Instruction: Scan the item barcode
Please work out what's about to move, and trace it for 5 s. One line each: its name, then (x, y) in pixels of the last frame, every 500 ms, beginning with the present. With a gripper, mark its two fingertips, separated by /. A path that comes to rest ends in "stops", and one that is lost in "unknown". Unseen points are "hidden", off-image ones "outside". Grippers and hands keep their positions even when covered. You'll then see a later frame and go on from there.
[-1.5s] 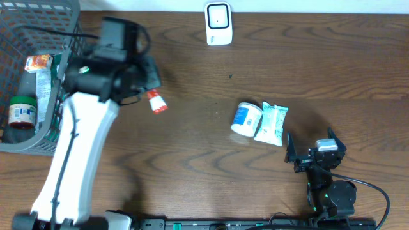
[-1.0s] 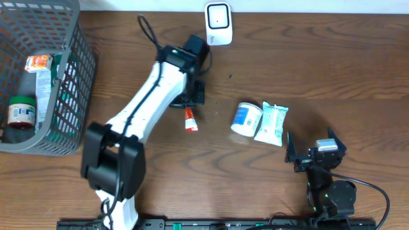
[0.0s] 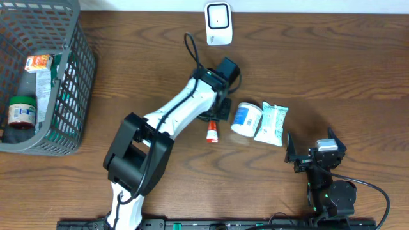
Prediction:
red stick sachet: (213, 119) (215, 122) (218, 124) (219, 127) stops
robot's left gripper: (213, 117)/(214, 117) (217, 122)/(218, 122) (218, 122)/(219, 123) (218, 123)/(221, 123) (218, 123)/(221, 123) (212, 121)/(226, 124) (212, 117)/(213, 117) (211, 128)/(212, 128) (212, 128)/(213, 128) (188, 96)/(190, 96) (59, 65)/(75, 55)

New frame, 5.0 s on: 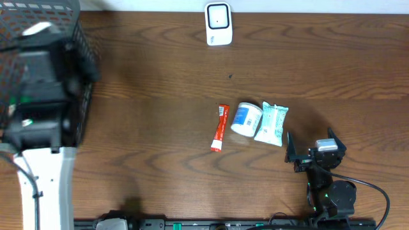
green-lidded jar: (22, 112) (22, 112) (22, 112) hidden hidden (26, 112) hidden hidden hidden (35, 43) (166, 94)
robot's left gripper: (59, 65)/(75, 55) (4, 85)/(25, 62) outside/(13, 77) (1, 106)/(34, 97) (17, 121)/(44, 111) (18, 118)/(44, 108) (16, 114)/(38, 104) (14, 112)/(34, 103) outside (45, 55)/(72, 45) (162, 95)/(184, 96)

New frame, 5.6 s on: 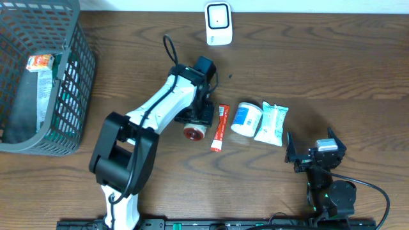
green-lidded jar: (197, 125) (203, 125) (206, 126) stops
robot's left gripper: (188, 122)/(207, 125) (194, 124)/(214, 127) (201, 125)/(221, 130) (201, 123)/(224, 128) (187, 98)/(214, 103) (137, 73)/(169, 72) (58, 76)/(93, 65) (17, 75)/(50, 57) (3, 92)/(34, 74) (11, 98)/(38, 81) outside/(25, 63)

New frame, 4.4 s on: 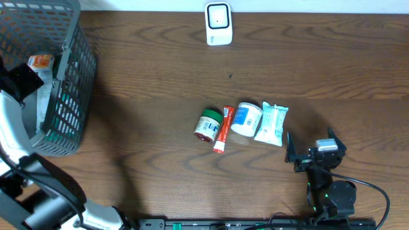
green 3M packet: (54, 97) (54, 97) (54, 97) (54, 97) (54, 97) (54, 97) (54, 97) (53, 97) (51, 97) (46, 93) (28, 75)
small orange box: (40, 62) (40, 62) (40, 62) (40, 62) (40, 62) (44, 61) (53, 59) (53, 59) (55, 60) (56, 61) hidden
robot's left gripper: (6, 97)/(33, 79) (8, 90)/(34, 73) (7, 89)/(32, 71) (16, 95)/(42, 77) (37, 112)/(60, 94) (43, 111)/(61, 96) (45, 109)/(63, 94) (42, 103)/(63, 91) (48, 98)/(73, 90) (61, 94)/(62, 93) (10, 63)/(11, 63)

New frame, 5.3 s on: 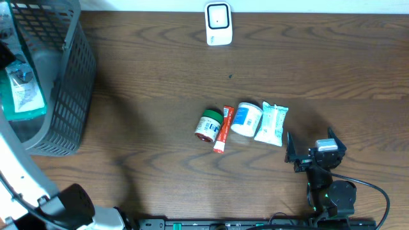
green 3M packet: (15, 63) (31, 52) (81, 70) (131, 87) (164, 101) (171, 111) (179, 114) stops
robot's left gripper: outside (17, 42)/(18, 41) (44, 57)/(45, 56) (130, 86)/(131, 85) (161, 99)/(162, 98) (163, 111)/(176, 107) (156, 103)/(178, 99) (126, 71)/(150, 65) (2, 53)/(25, 33) (22, 91)/(40, 74) (52, 102)/(65, 91)

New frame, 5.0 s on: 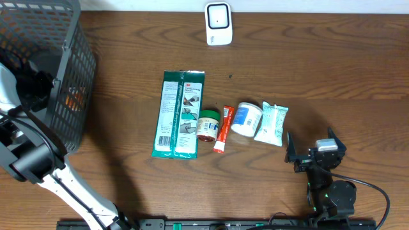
small orange box: (75, 98) (75, 100) (70, 102) (67, 102) (64, 103) (61, 103) (59, 102) hidden (92, 63) (168, 103) (182, 111)
robot's left gripper: (52, 102)/(65, 91) (62, 101)/(75, 91) (60, 108)/(74, 99) (23, 101)/(39, 88) (50, 107)/(69, 96) (53, 113)/(73, 103) (58, 108)/(66, 104) (4, 60)/(11, 55) (107, 84)/(114, 81) (161, 114)/(167, 113) (175, 119)/(180, 117)

